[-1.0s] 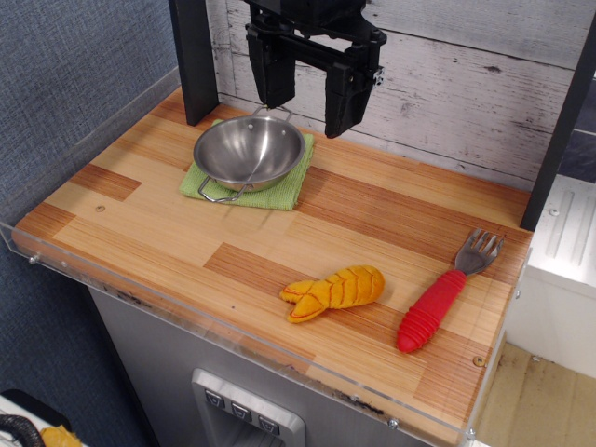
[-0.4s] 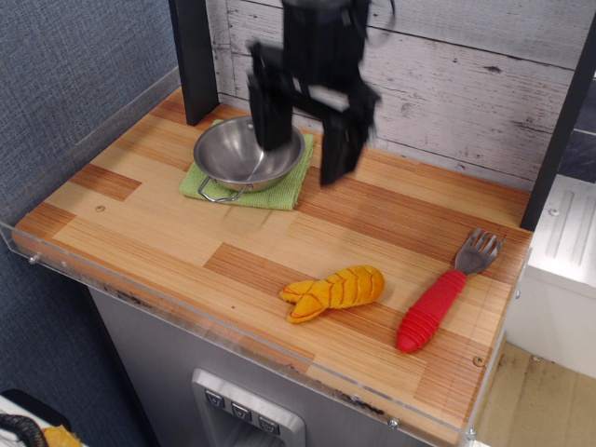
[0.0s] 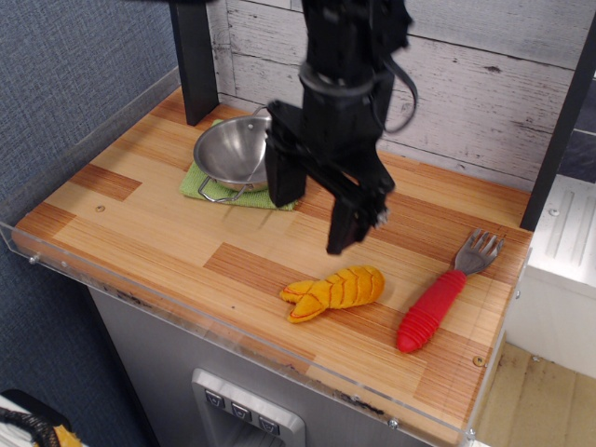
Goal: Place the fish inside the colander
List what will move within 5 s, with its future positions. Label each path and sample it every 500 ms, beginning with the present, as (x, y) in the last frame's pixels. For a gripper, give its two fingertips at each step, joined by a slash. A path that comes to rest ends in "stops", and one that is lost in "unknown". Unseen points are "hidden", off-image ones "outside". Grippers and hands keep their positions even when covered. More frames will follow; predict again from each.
orange plush fish: (335, 291) (335, 291) (335, 291) (335, 292) (335, 296) (324, 260) (298, 139) (206, 124) (183, 100) (212, 122) (242, 145)
black robot gripper: (283, 205)/(338, 252) (302, 237)/(357, 287) (327, 259)/(376, 309) (336, 275)/(374, 320) (339, 289)/(369, 318) (331, 252)/(360, 279) (306, 129)/(339, 150) (210, 116)/(245, 133) (185, 97)/(216, 109) (195, 97)/(236, 110) (206, 97)/(256, 110)

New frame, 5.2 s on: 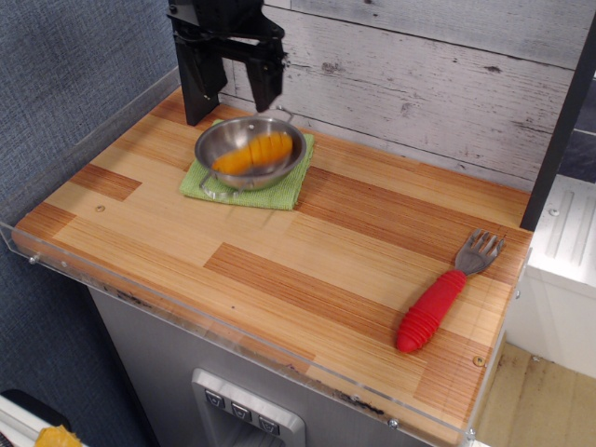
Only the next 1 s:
black robot gripper: (210, 97)/(264, 111) (232, 89)/(289, 106) (248, 90)/(309, 110)

